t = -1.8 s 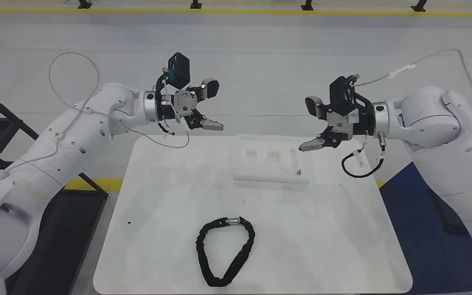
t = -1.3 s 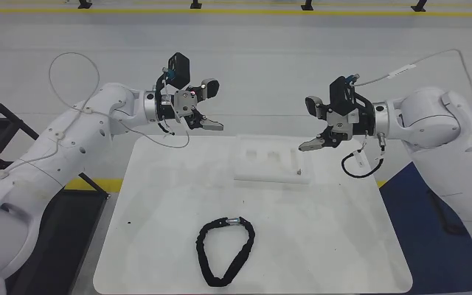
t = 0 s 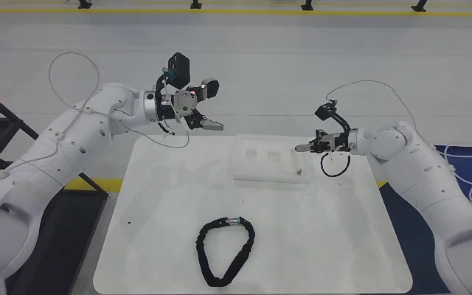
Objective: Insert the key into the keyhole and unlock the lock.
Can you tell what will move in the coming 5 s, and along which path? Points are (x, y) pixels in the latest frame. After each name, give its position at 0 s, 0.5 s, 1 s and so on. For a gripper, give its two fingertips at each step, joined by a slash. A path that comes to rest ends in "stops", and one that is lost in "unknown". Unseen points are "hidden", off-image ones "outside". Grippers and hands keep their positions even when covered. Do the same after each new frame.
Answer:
robot's right gripper: (296, 149)/(315, 137) (288, 157)/(314, 155) (282, 160)/(309, 167) (282, 161)/(309, 166) (278, 166)/(311, 170) (285, 170)/(306, 173) (291, 172)/(302, 173) (296, 172)/(301, 173) (300, 170)/(301, 170) (299, 162)/(299, 162) (289, 161)/(289, 161)

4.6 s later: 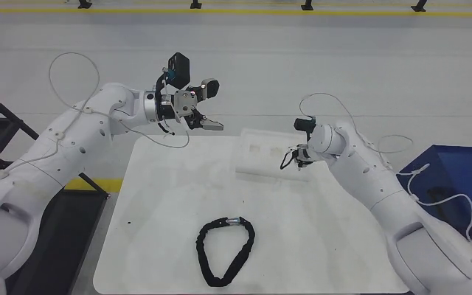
robot's left gripper: (218, 85)/(223, 130) (218, 85)/(223, 130) (218, 85)/(223, 130) (218, 85)/(223, 130) (218, 91)/(225, 135) (220, 138)/(224, 176) (229, 166)/(225, 206) (230, 173)/(226, 212) (227, 183)/(225, 223) (228, 199)/(226, 242) (230, 201)/(229, 244)
robot's right gripper: (296, 160)/(297, 160) (288, 163)/(288, 163) (299, 171)/(299, 171) (307, 166)/(307, 166) stops

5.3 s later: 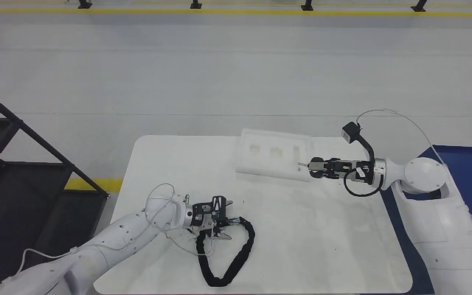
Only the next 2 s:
small metal key: (305, 165) (305, 165) (305, 165) (297, 174) (289, 187)
black chain lock: (225, 249) (227, 245) (229, 240) (237, 224) (246, 198)
robot's left gripper: (231, 200)/(231, 241) (234, 217)/(234, 219) (239, 210)/(239, 211) (249, 201)/(249, 202) (256, 186)/(256, 188)
robot's right gripper: (307, 166)/(307, 166) (307, 166)/(307, 166) (307, 166)/(307, 166) (298, 174)/(299, 174) (290, 188)/(291, 188)

